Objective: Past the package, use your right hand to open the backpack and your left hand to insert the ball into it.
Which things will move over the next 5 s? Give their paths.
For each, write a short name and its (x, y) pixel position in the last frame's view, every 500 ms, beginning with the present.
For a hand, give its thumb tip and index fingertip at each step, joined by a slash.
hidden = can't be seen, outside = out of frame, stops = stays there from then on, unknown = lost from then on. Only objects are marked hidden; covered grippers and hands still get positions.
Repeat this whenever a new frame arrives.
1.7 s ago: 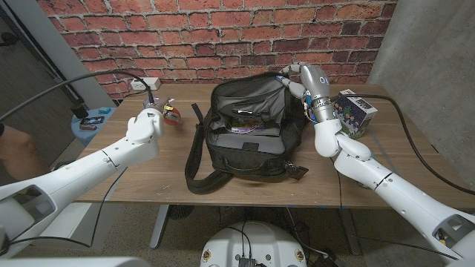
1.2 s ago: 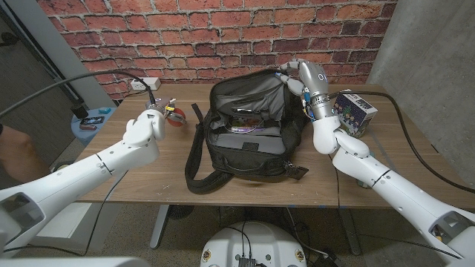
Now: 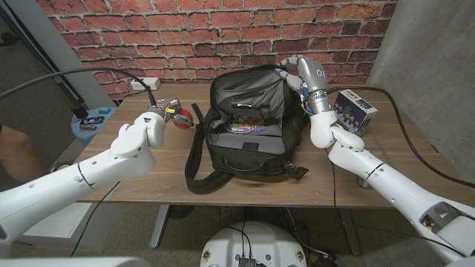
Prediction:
red ball: (183, 119) (187, 117) (191, 115) (197, 115) (204, 116) (213, 116) (223, 116) (231, 119) (238, 122) (242, 123) (246, 123)
left robot hand: (194, 125)/(184, 109) (198, 124)/(189, 108) (202, 123)/(193, 107) (208, 123)/(200, 107) (215, 124)/(208, 108) (224, 124)/(218, 108) (233, 124)/(227, 108) (240, 127)/(236, 111) (246, 131)/(243, 114) (250, 132)/(247, 115) (254, 132)/(251, 115)
right robot hand: (275, 69)/(279, 65) (276, 69)/(279, 65) (276, 68)/(279, 65) (277, 68)/(280, 64) (278, 68)/(282, 63) (279, 67)/(283, 63) (280, 66)/(284, 62) (281, 67)/(285, 63) (283, 68)/(287, 64) (284, 69)/(288, 66) (285, 71)/(289, 67)

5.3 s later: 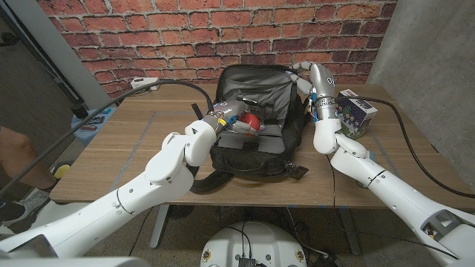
red ball: (249, 123) (250, 126) (248, 126) (246, 127) (244, 130) stops
left robot hand: (257, 133)/(253, 115) (258, 135)/(254, 117) (256, 134)/(253, 118) (254, 132)/(254, 117) (256, 132)/(256, 116) (255, 132)/(256, 116) (252, 131)/(252, 116) (246, 129)/(244, 117) (234, 128)/(232, 117) (220, 126)/(216, 116) (207, 124)/(203, 115)

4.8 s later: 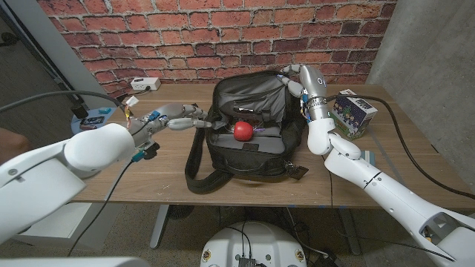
left robot hand: (212, 125)/(207, 116) (201, 123)/(196, 114) (195, 121)/(189, 112) (191, 120)/(184, 111) (187, 118)/(180, 109) (186, 115)/(180, 106) (187, 112)/(181, 104) (187, 109)/(181, 102) (187, 108)/(181, 100) stops
right robot hand: (278, 76)/(281, 72) (278, 78)/(281, 74) (278, 82)/(282, 77) (279, 86)/(282, 81) (279, 90)/(282, 85) (279, 96)/(283, 91) (280, 102)/(284, 97) (281, 109)/(284, 103) (280, 115)/(282, 109) (278, 121)/(279, 115) (278, 126)/(278, 120)

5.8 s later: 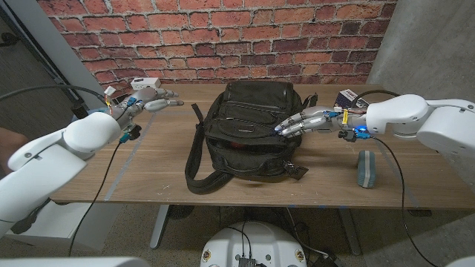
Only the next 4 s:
left robot hand: (184, 102)/(179, 95) (184, 102)/(179, 94) (185, 99)/(180, 91) (188, 95)/(184, 88) (193, 90)/(189, 84) (197, 86)/(194, 82) (200, 85)/(197, 81) (199, 83)/(197, 79) (195, 80)/(196, 76)
right robot hand: (278, 133)/(275, 129) (278, 126)/(275, 121) (279, 116)/(277, 111) (283, 106)/(281, 101) (288, 96)/(287, 91) (293, 88)/(293, 81) (296, 85)/(297, 77) (300, 86)/(302, 71) (304, 82)/(307, 67)

